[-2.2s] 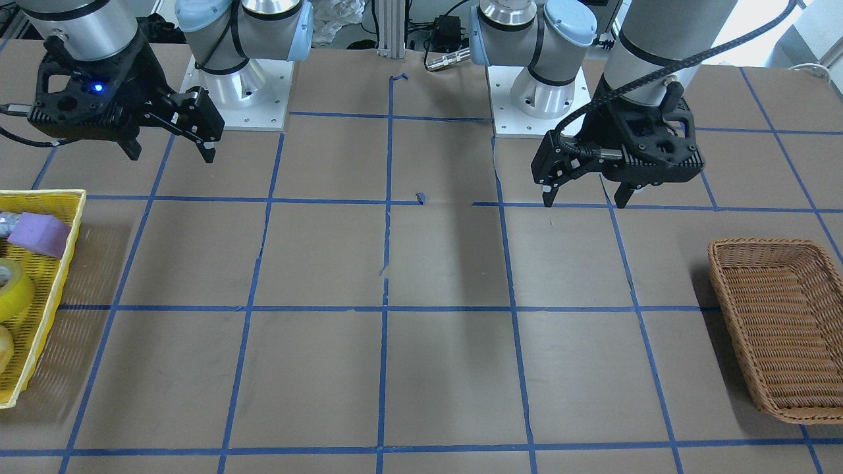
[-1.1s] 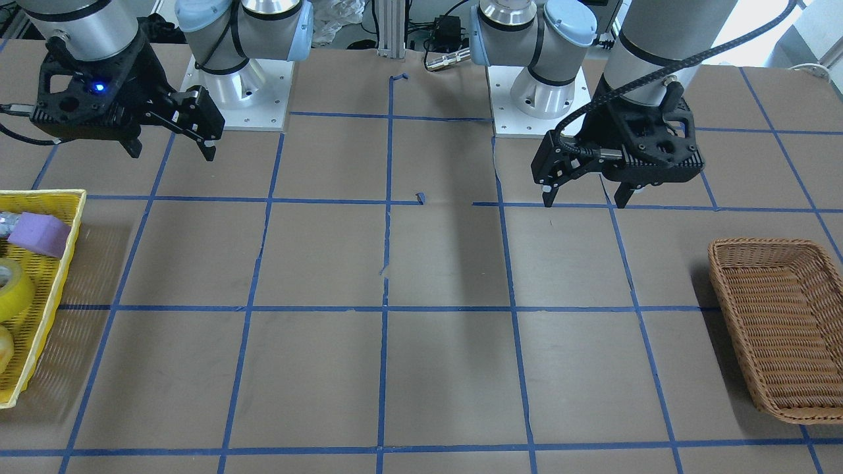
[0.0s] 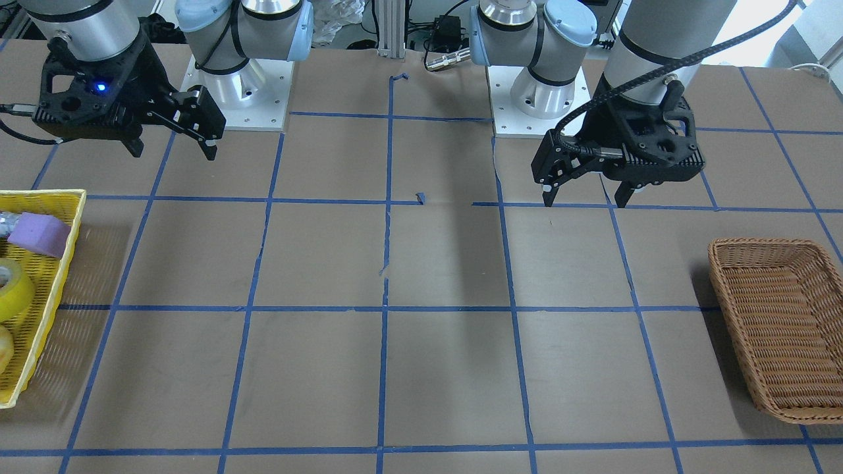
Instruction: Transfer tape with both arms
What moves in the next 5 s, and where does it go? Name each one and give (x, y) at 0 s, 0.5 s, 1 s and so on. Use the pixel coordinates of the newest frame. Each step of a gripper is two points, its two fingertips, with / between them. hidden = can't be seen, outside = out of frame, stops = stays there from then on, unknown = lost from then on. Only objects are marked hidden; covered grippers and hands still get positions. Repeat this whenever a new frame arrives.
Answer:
robot's right gripper: (211, 156)/(142, 153) (223, 153)/(155, 152) (234, 151)/(166, 151) (218, 160)/(148, 156) (114, 202)/(47, 186) (5, 244)/outside outside outside (10, 316)/outside (5, 316)/outside outside

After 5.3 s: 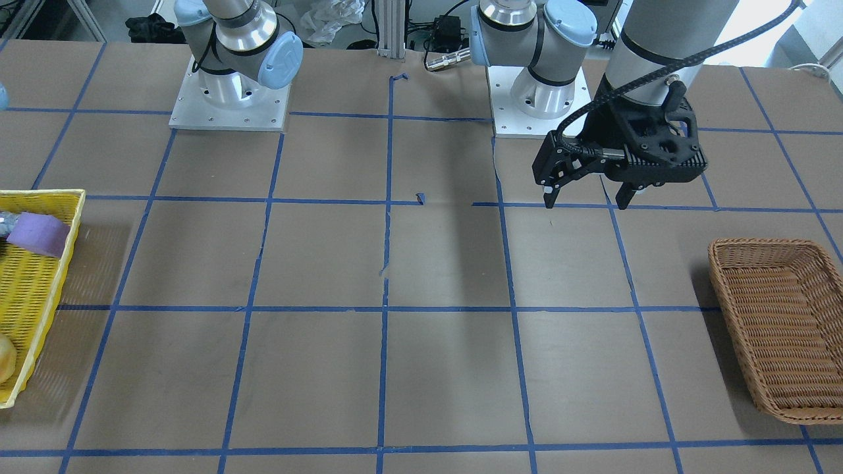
yellow tape roll: hidden hidden hidden (355, 257) (364, 255) (373, 254) stops
robot's left gripper: (616, 204)/(550, 204) (616, 204)/(550, 204) (616, 204)/(550, 204) (616, 204)/(551, 204) (617, 204)/(551, 204) (617, 203)/(551, 203) (617, 204)/(551, 203) (617, 204)/(551, 204) (600, 218)/(537, 218) (490, 235)/(436, 229) (436, 242)/(390, 231)
robot's right gripper: outside (111, 280)/(101, 272) (310, 279)/(303, 270) (395, 279)/(389, 270) (403, 276)/(398, 267) (397, 271)/(391, 262) (410, 277)/(395, 249) (353, 288)/(333, 256) (244, 265)/(200, 233) (215, 208)/(151, 188) (224, 188)/(156, 174)

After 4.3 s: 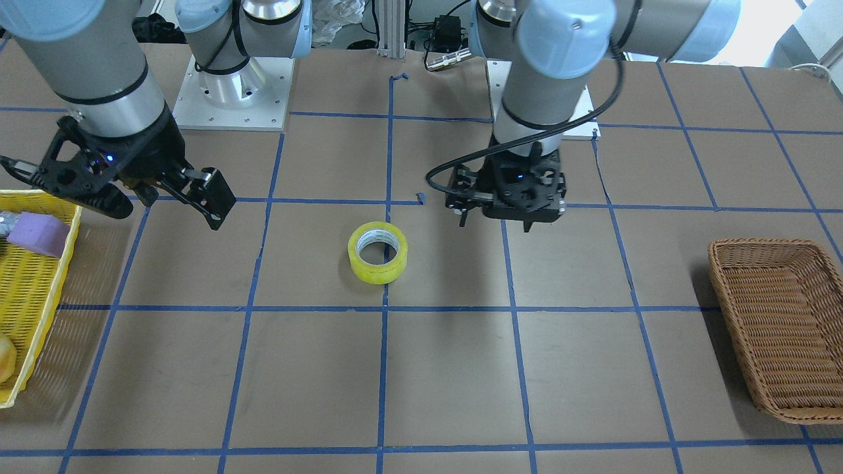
yellow tape roll: (378, 253) (378, 253) (378, 253) (378, 253) (376, 255) (441, 271) (522, 290) (641, 292) (780, 286) (792, 305) (790, 318)
robot's left gripper: (524, 228)/(465, 223) (449, 243)/(401, 233) (426, 249)/(382, 237) (421, 261)/(380, 252) (406, 262)/(393, 260) (420, 274)/(408, 272) (519, 300)/(506, 298) (673, 308)/(660, 305) (809, 297)/(796, 294) (836, 322)/(824, 318) (814, 330)/(803, 326)
robot's right gripper: (217, 225)/(156, 203) (223, 195)/(157, 177) (227, 175)/(156, 170) (230, 160)/(158, 160) (234, 160)/(163, 162) (235, 164)/(163, 166) stops

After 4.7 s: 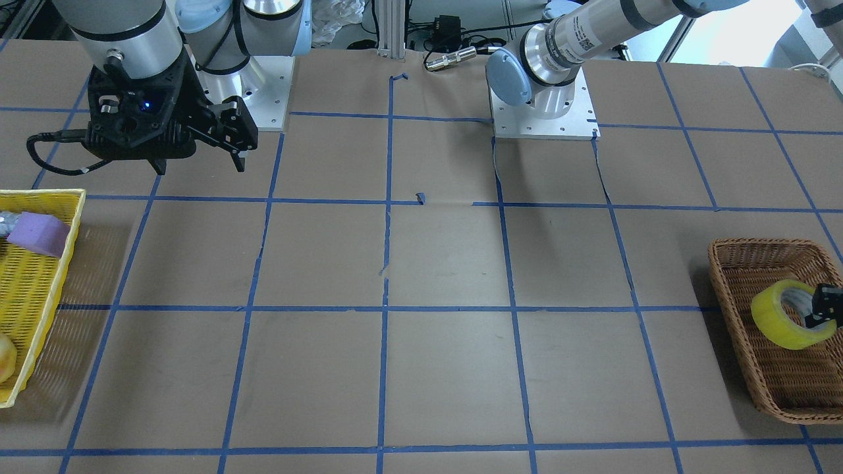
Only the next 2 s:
yellow tape roll: (793, 315) (788, 321) (782, 327) stops
robot's left gripper: (821, 327)/(810, 324) (822, 336)/(803, 330) outside/(813, 314) (799, 281)/(733, 273) (631, 212)/(565, 206)

